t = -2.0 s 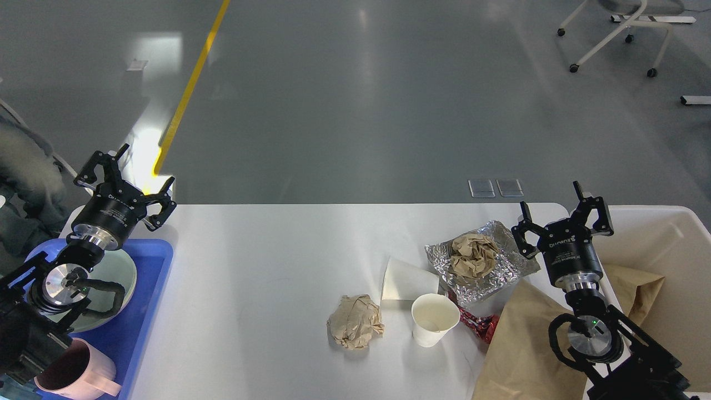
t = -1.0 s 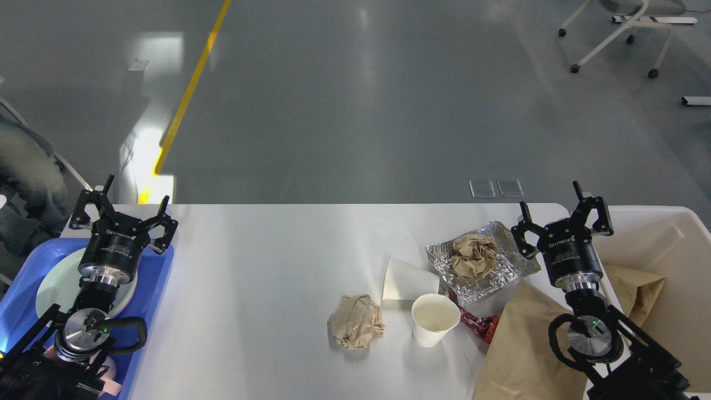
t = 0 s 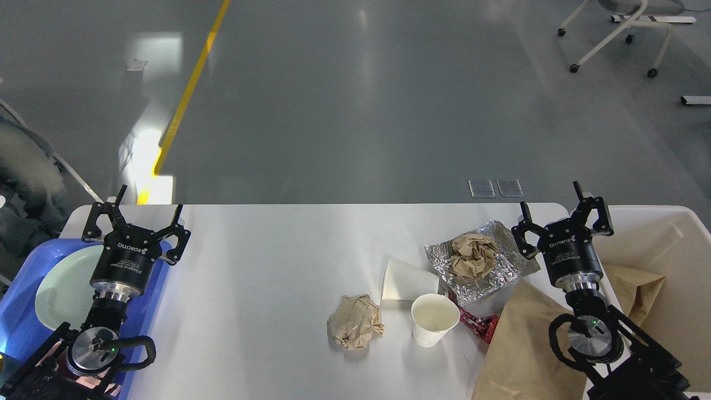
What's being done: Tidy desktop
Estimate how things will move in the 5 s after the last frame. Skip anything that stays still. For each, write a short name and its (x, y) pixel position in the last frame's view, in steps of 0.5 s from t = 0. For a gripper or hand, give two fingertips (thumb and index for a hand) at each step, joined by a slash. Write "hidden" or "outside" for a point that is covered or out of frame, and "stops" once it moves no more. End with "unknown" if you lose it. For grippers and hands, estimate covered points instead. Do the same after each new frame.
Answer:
robot's left gripper: (132, 188)/(181, 206) (129, 198)/(178, 215) (119, 199)/(169, 215) stops
robot's right gripper: (572, 180)/(524, 199) (572, 180)/(524, 199) (572, 180)/(524, 199) (572, 180)/(524, 199) (571, 180)/(524, 199) (580, 177)/(531, 194) (585, 182)/(536, 198) (596, 184)/(547, 201) (598, 175)/(550, 195) (551, 140)/(532, 181) (515, 153)/(542, 185)

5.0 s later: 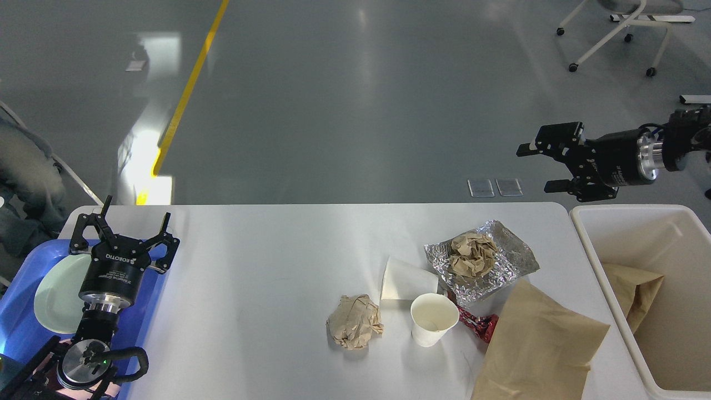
brown paper bag: (538, 349) (538, 349) (538, 349) (538, 349) (538, 349) (537, 352) (536, 356) (543, 355) (564, 344) (607, 292) (640, 276)
robot's right gripper: (513, 156)/(542, 187) (534, 233)/(596, 235) (547, 237)/(615, 238) (570, 304)/(632, 317) (558, 351)/(614, 370) (539, 356)/(574, 373) (561, 370)/(561, 370) (563, 372)/(563, 372) (601, 339)/(601, 339) (638, 280)/(638, 280) (675, 271)/(675, 271)

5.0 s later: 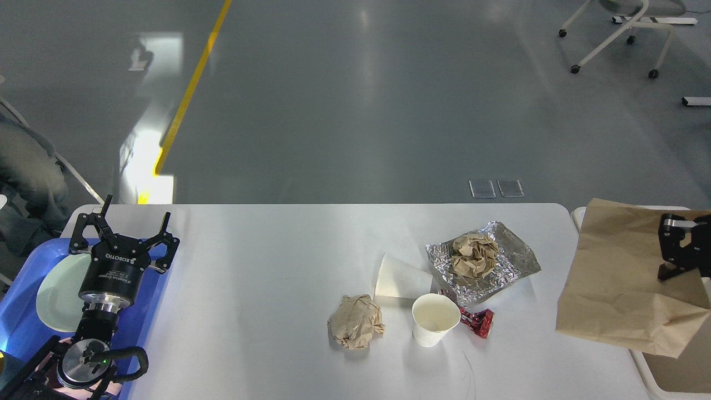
brown paper bag: (633, 278) (670, 285) (691, 303) (678, 324) (670, 318) (661, 348) (654, 355) stops
human hand: outside outside outside outside outside outside outside outside (21, 98)/(22, 111) (44, 122)/(46, 133) (58, 135)/(61, 145)
robot's right gripper: (667, 272)/(667, 272) outside outside (710, 325)/(710, 325) (680, 336)/(687, 340) (665, 318)/outside (657, 290)/(709, 313) (612, 242)/(671, 249) (539, 242)/(605, 244) (511, 240)/(580, 241) (504, 233)/(569, 235)

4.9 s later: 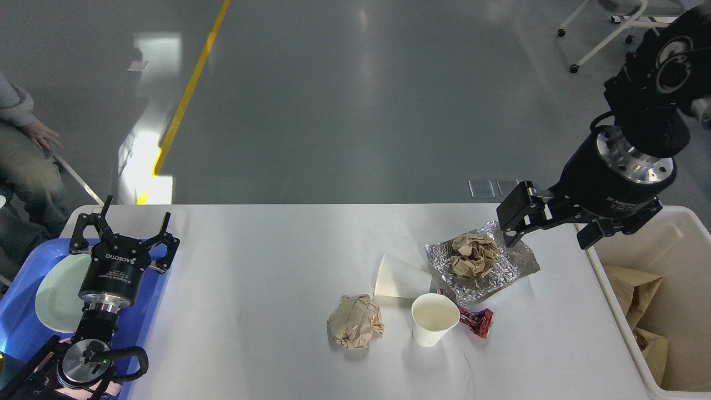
crumpled brown paper ball: (473, 256) (473, 256) (473, 256) (471, 257) (471, 259) (478, 258) (485, 254) (496, 252) (525, 227) (550, 200) (573, 216)
crinkled silver foil sheet: (482, 262) (482, 262) (482, 262) (481, 263) (481, 263) (485, 263) (490, 263) (494, 266) stops
robot's right gripper: (506, 237)/(573, 238) (500, 231)/(554, 235) (494, 237)/(534, 263) (461, 228)/(488, 261) (460, 241)/(486, 273) (466, 243)/(484, 270) (472, 264)/(472, 264) (480, 262)/(480, 262) (517, 236)/(517, 236) (551, 230)/(551, 230) (572, 249)/(572, 249)

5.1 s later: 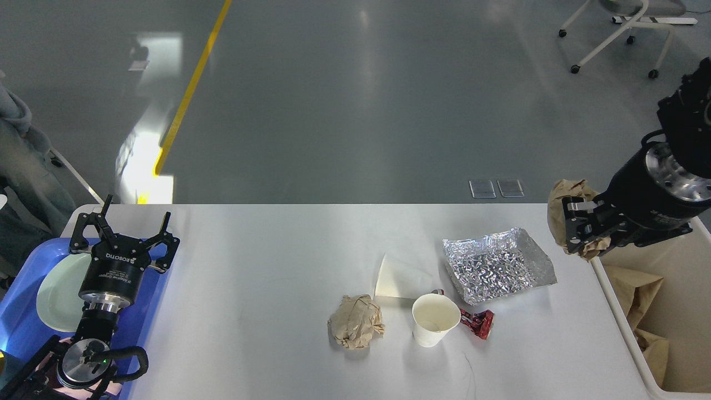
crumpled brown paper ball: (577, 219) (622, 252) (667, 284) (686, 311) (672, 321) (658, 331) stops
robot's right gripper: (584, 246)/(584, 246) (692, 281)/(692, 281) (693, 311)/(693, 311) (682, 340)/(682, 340) (653, 326)/(704, 352) (650, 327)/(700, 352) (651, 281)/(707, 297) (602, 212)/(662, 217) (552, 185)/(624, 186) (541, 208)/(616, 204) (537, 215)/(609, 213)

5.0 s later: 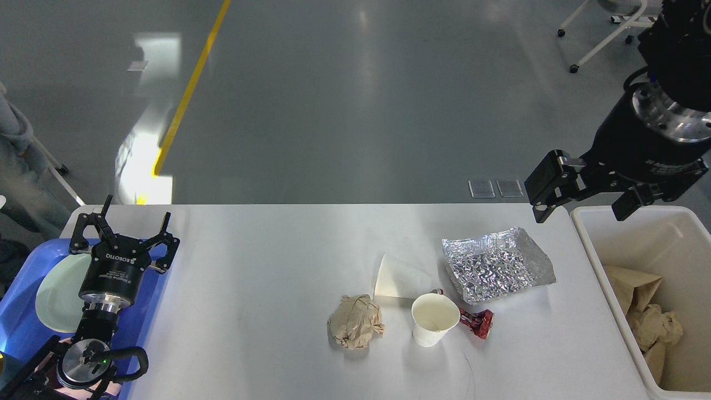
crinkled silver foil sheet: (498, 266) (498, 266) (498, 266) (498, 266) (497, 266) (493, 270) (506, 251) (523, 227) (533, 223) (589, 232) (667, 267)
robot's right gripper: (537, 215)/(609, 213) (516, 229)/(567, 256) (515, 255)/(545, 296) (492, 274)/(514, 313) (498, 288)/(507, 306) (501, 300)/(501, 300) (513, 292)/(513, 292) (548, 256)/(548, 256) (561, 252)/(561, 252) (628, 268)/(628, 268) (709, 300)/(709, 300)

